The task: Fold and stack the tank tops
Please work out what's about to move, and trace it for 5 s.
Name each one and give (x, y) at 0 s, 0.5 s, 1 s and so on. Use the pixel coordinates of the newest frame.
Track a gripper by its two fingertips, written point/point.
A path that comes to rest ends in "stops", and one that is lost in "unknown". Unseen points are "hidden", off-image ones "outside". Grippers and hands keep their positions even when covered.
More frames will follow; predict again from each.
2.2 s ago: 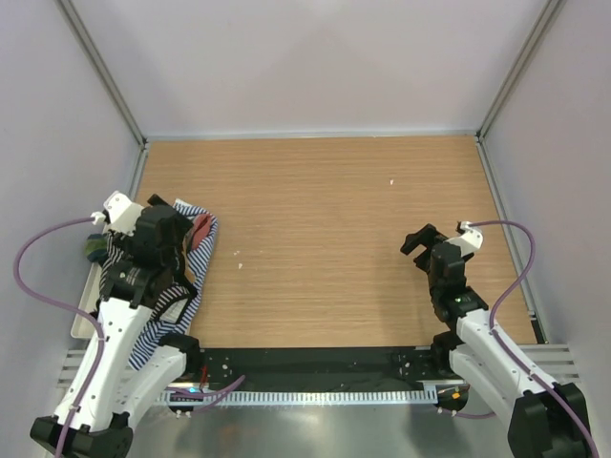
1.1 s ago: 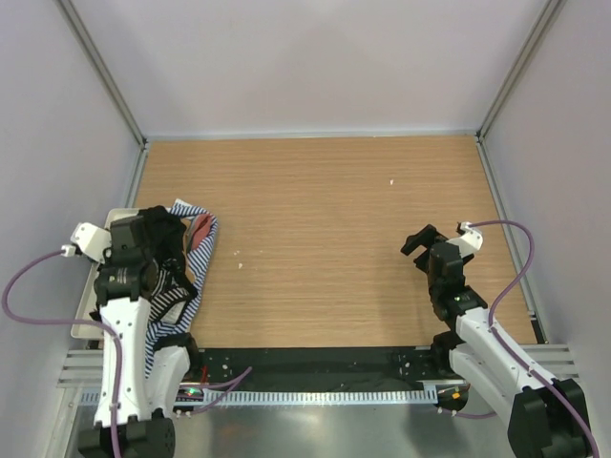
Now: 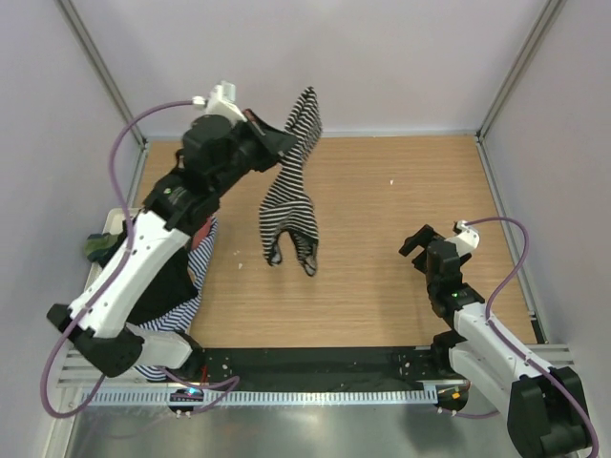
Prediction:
black-and-white striped tank top: (292, 191) (290, 244) (282, 260) (282, 260) (282, 260) (293, 257) (314, 255) stops
robot's left gripper: (296, 137)/(296, 137) (288, 159)/(304, 154) (236, 188)/(270, 174) (214, 223)/(244, 207) (216, 237)/(243, 220) (221, 231)/(248, 216) (239, 234)/(266, 224) (246, 234)/(274, 226) (262, 233)/(288, 230) (286, 235)/(311, 238) (285, 236)/(310, 239)
robot's right gripper: (408, 239)/(434, 256) (408, 239)/(434, 256) (370, 247)/(390, 251) (288, 275)/(308, 266) (273, 319)/(288, 312) (293, 293)/(293, 293) (352, 270)/(370, 271) (352, 287)/(373, 285) (371, 283)/(371, 283) (359, 279)/(375, 277) (362, 286)/(364, 285)

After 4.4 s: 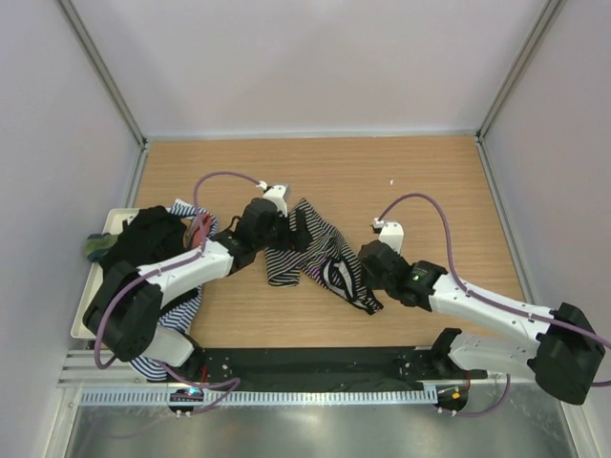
black-and-white striped tank top: (314, 255) (314, 255) (323, 254) (330, 259) (331, 261) (332, 262) (333, 263) (333, 264) (327, 264) (323, 260) (324, 259)
robot's left gripper: (286, 234)/(311, 238) (285, 236)/(310, 239) (291, 235)/(316, 240) (325, 226)/(346, 232) (326, 240)/(345, 247) (329, 243)/(350, 251) (341, 241)/(349, 245) (334, 245)/(351, 255) (329, 246)/(329, 246) (300, 224)/(301, 224) (301, 223)/(302, 223)
robot's right gripper: (363, 273)/(378, 273) (357, 286)/(367, 285) (375, 266)/(375, 266) (381, 265)/(381, 265) (384, 263)/(384, 263) (384, 263)/(384, 263) (384, 263)/(384, 263) (385, 263)/(385, 263) (386, 263)/(386, 263) (371, 265)/(387, 266) (370, 267)/(390, 268)

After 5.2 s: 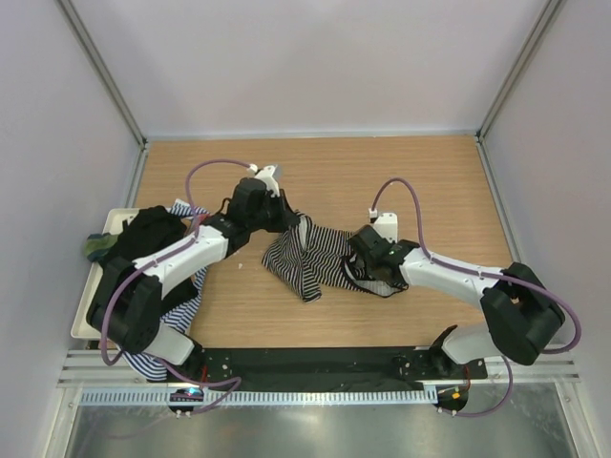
black-and-white striped tank top: (325, 259) (345, 244) (311, 210) (330, 243) (334, 265) (333, 268) stops
robot's left gripper: (299, 219)/(299, 219) (274, 208)/(274, 208) (240, 185)/(241, 185) (232, 208)/(233, 208) (238, 208)/(257, 193) (239, 212)/(255, 200) (245, 232)/(260, 222) (246, 233)/(261, 226) (246, 235)/(261, 228) stops
robot's right gripper: (379, 265)/(387, 265) (408, 217)/(408, 217) (426, 171)/(426, 171) (457, 204)/(457, 204) (411, 169)/(436, 178) (389, 218)/(401, 222) (372, 241)/(383, 245) (367, 255)/(375, 258) (371, 260)/(380, 263) (367, 252)/(374, 255) (373, 243)/(373, 243)

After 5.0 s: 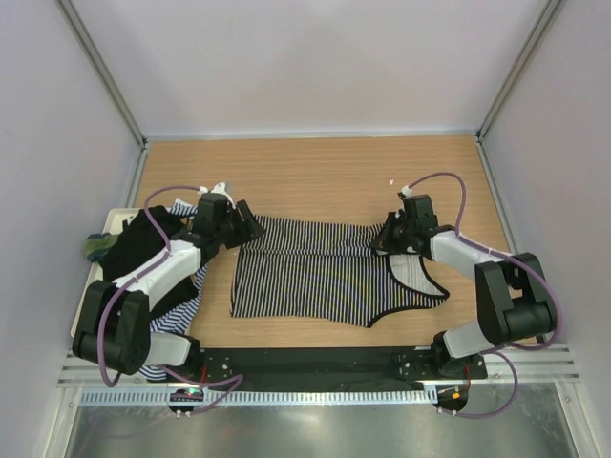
black-and-white striped tank top: (331, 270) (332, 270) (333, 269) (334, 269) (330, 248) (311, 178) (317, 244) (318, 199) (321, 205) (320, 222) (311, 250)
robot's left gripper: (249, 236)/(264, 230) (248, 245)/(258, 241) (252, 248)/(256, 246) (252, 243)/(253, 243) (250, 195)/(250, 195) (211, 149)/(211, 148) (196, 172)/(196, 172) (235, 130)/(235, 130) (227, 138)/(228, 138) (256, 259)/(256, 259) (247, 282)/(248, 281)
robot's right gripper: (372, 246)/(372, 246) (376, 248)/(376, 248) (376, 245)/(376, 245) (376, 246)/(376, 246) (380, 196)/(380, 196) (403, 145)/(403, 145) (419, 176)/(419, 176) (390, 129)/(390, 129) (394, 139)/(394, 139) (391, 261)/(391, 261) (390, 274)/(390, 274)

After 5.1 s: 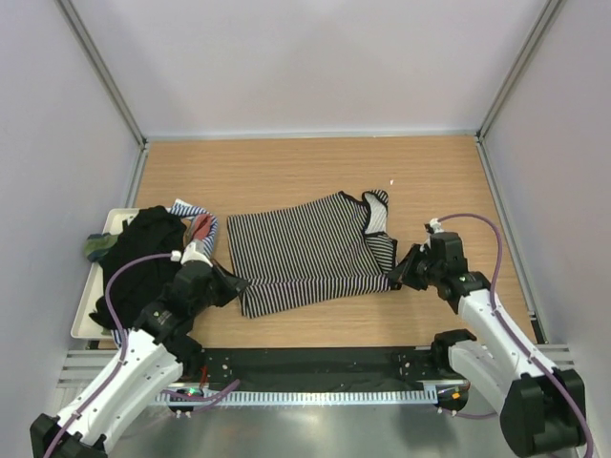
black-and-white striped tank top: (310, 253) (308, 253) (307, 252) (307, 249) (308, 245) (307, 242) (308, 239) (314, 234) stops
robot's left gripper: (246, 282)/(246, 282) (241, 287)/(241, 287) (238, 288)/(238, 288) (234, 279)/(237, 277) (229, 269)/(231, 267) (225, 262)/(227, 261) (226, 261)/(228, 260) (226, 261)/(227, 260) (225, 262)/(229, 259) (227, 245)/(240, 237) (237, 235)/(249, 229)
robot's right gripper: (389, 275)/(389, 275) (380, 253)/(380, 253) (373, 248)/(373, 248) (368, 244)/(380, 247) (382, 236)/(404, 243) (368, 232)/(391, 232) (357, 235)/(368, 234) (406, 236)/(407, 236) (408, 232)/(428, 240) (382, 209)/(401, 214) (377, 210)/(383, 211)

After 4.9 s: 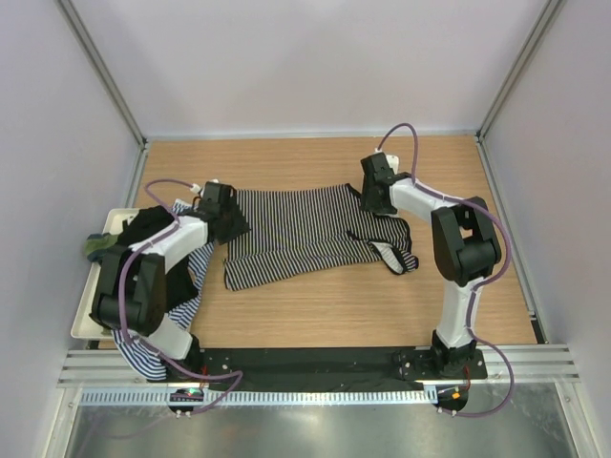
robot's right gripper: (370, 209)/(386, 211) (402, 205)/(403, 205) (415, 188)/(434, 202) (405, 226)/(423, 235) (392, 255)/(411, 261) (408, 264)/(410, 265) (422, 240)/(425, 242) (420, 226)/(437, 245) (413, 237)/(433, 254) (416, 247)/(417, 247) (424, 239)/(428, 243)

